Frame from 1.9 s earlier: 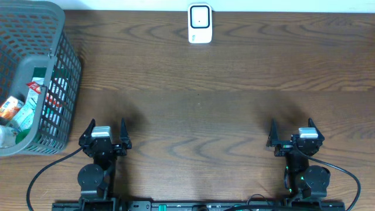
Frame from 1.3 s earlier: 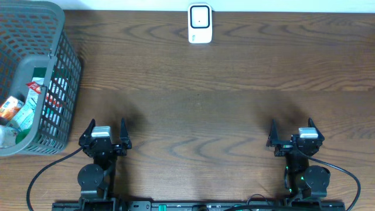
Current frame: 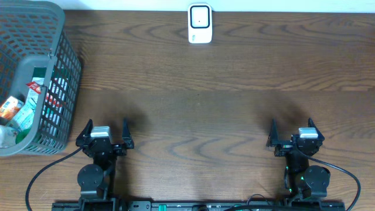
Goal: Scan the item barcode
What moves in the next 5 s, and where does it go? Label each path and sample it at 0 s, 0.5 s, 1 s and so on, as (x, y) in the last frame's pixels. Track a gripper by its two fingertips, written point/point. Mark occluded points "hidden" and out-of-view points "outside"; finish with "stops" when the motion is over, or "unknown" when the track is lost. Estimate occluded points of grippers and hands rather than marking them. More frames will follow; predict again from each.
robot's left gripper: (93, 120)/(124, 118) (84, 112)/(119, 111) (82, 86)/(119, 87) (88, 73)/(125, 73) (108, 74)/(109, 74) (87, 78)/(89, 77) (78, 83)/(101, 74) (75, 84)/(105, 73) (75, 84)/(105, 73) (75, 84)/(105, 73) (89, 79)/(91, 78)

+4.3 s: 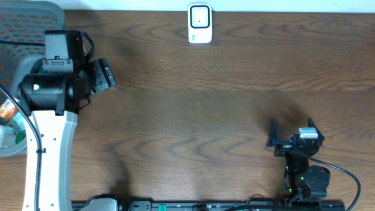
robot's left gripper: (75, 84)/(105, 73) (81, 82)/(99, 75) (89, 79)/(91, 78) (90, 79)/(94, 78) (91, 79)/(96, 78) (92, 79)/(95, 78) (92, 73)/(94, 72) (88, 69)/(97, 66) (82, 71)/(103, 64) (82, 70)/(103, 63) (85, 68)/(99, 63)

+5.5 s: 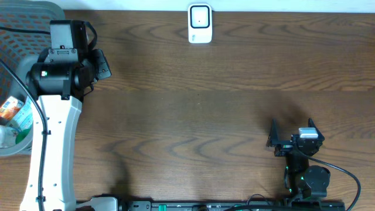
robot's left gripper: (92, 66)/(93, 66) (88, 67)/(97, 65) (89, 67)/(96, 65) (92, 66)/(93, 66) (81, 70)/(104, 62) stops

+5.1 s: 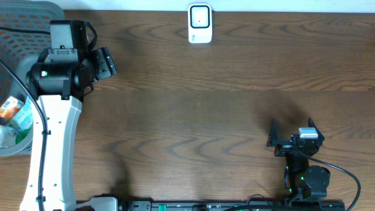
robot's left gripper: (79, 71)/(106, 61) (79, 71)/(106, 61) (79, 71)/(106, 61) (79, 70)/(106, 60) (91, 66)/(94, 65) (92, 64)/(93, 64) (93, 59)/(94, 59) (32, 31)/(34, 30) outside outside/(7, 52) (17, 83)/(28, 70)
robot's right gripper: (274, 120)/(307, 120) (274, 120)/(307, 120) (274, 120)/(307, 120) (274, 120)/(307, 120) (274, 120)/(307, 120) (266, 121)/(298, 116) (272, 109)/(305, 105) (270, 76)/(301, 76) (254, 81)/(282, 82) (253, 86)/(280, 86) (253, 87)/(281, 87)

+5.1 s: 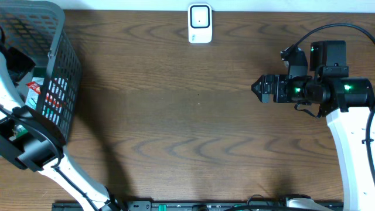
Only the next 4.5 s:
red stick sachet: (44, 95) (44, 95) (44, 95) (44, 94) (23, 76) (17, 53) (97, 32) (162, 35) (172, 35) (174, 34)
robot's left gripper: (20, 85)/(30, 72) (30, 93)/(41, 81) (36, 99)/(46, 88) (44, 97)/(46, 94) (16, 67)/(16, 66) outside (109, 30)/(110, 29) (168, 30)/(169, 29) (177, 32)/(178, 31) (177, 29)/(178, 29)
robot's right gripper: (253, 87)/(281, 87) (254, 86)/(282, 86) (254, 85)/(282, 86) (254, 85)/(282, 86) (254, 85)/(282, 86) (255, 81)/(282, 83) (249, 86)/(264, 86) (231, 80)/(241, 74) (195, 65)/(205, 58) (185, 56)/(191, 48)

